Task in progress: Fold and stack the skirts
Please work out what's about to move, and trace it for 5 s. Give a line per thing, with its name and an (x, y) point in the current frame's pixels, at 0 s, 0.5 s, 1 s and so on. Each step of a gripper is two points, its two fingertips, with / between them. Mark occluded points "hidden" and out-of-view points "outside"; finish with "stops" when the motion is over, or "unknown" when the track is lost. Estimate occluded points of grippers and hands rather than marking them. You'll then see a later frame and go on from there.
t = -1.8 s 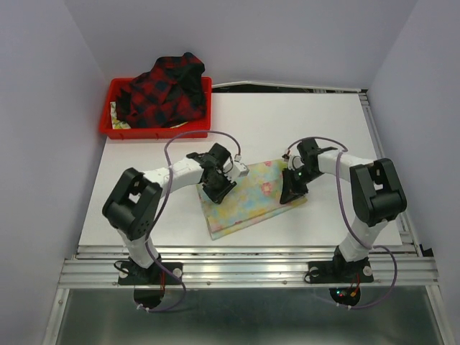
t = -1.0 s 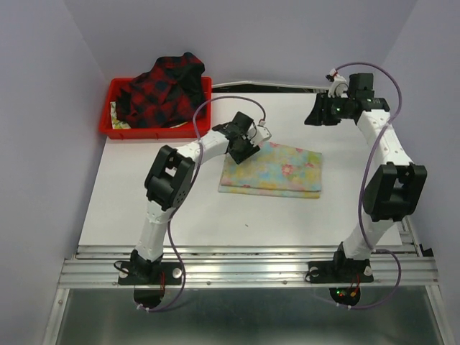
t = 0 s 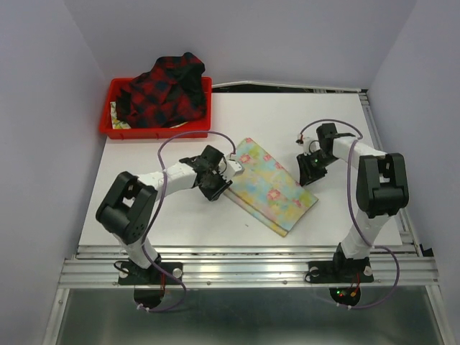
pastel floral skirt: (269, 187) (270, 187) (264, 186) (264, 186) (263, 186) (258, 186) (256, 185) (256, 187) (260, 194) (258, 199) (257, 201)
robot's left gripper: (215, 194)/(218, 199) (237, 165)/(241, 170) (207, 139)/(223, 157) (210, 194)/(208, 217) (240, 210)/(232, 229) (258, 213)/(252, 233) (261, 211)/(258, 226) (256, 222)/(256, 222) (258, 235)/(258, 235) (253, 243)/(253, 243) (256, 238)/(256, 238)
robot's right gripper: (301, 185)/(306, 184) (289, 200)/(293, 199) (283, 170)/(287, 167) (257, 187)/(260, 185) (250, 195)/(253, 194) (246, 194)/(248, 194) (245, 194)/(247, 194) (245, 194)/(247, 194) (250, 164)/(259, 162) (261, 158)/(268, 153) (259, 165)/(264, 158)

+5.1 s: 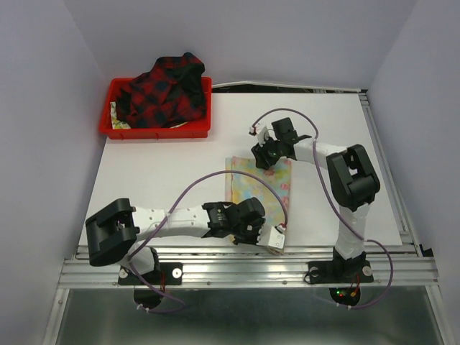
pastel floral skirt: (257, 201) (258, 201) (255, 204) (254, 197) (251, 198) (252, 200) (252, 201) (249, 199) (245, 200) stops
robot's left gripper: (255, 238)/(255, 238) (254, 239)/(254, 239) (254, 239)/(254, 239) (260, 203)/(260, 203) (256, 180)/(256, 180) (252, 186)/(252, 186) (251, 189)/(251, 189) (254, 181)/(254, 181) (252, 177)/(252, 181) (247, 141)/(252, 153) (240, 173)/(247, 179)
robot's right gripper: (258, 165)/(265, 158) (259, 158)/(263, 155) (257, 176)/(260, 174) (253, 186)/(255, 184) (251, 189)/(253, 187) (250, 183)/(254, 179) (259, 165)/(262, 163) (257, 176)/(257, 176) (256, 179)/(256, 179) (261, 169)/(262, 168) (264, 147)/(267, 146)

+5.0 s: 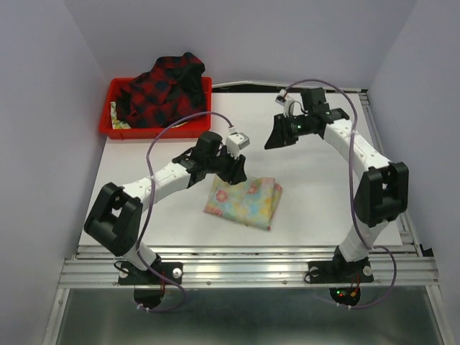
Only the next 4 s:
pastel floral skirt: (244, 201) (241, 197) (258, 187) (258, 187) (239, 182) (175, 180) (137, 175) (134, 172) (134, 172)
robot's left gripper: (240, 173)/(247, 179) (234, 174)/(240, 176) (230, 152)/(241, 159) (256, 170)/(271, 176) (235, 173)/(253, 180) (171, 174)/(186, 184) (134, 170)/(151, 178) (129, 159)/(146, 170) (167, 102)/(189, 119)
robot's right gripper: (264, 147)/(267, 146) (260, 198)/(264, 199) (267, 177)/(277, 177) (305, 151)/(325, 156) (314, 156)/(334, 161) (316, 151)/(337, 154) (317, 149)/(338, 153) (317, 149)/(338, 152) (317, 147)/(337, 148)

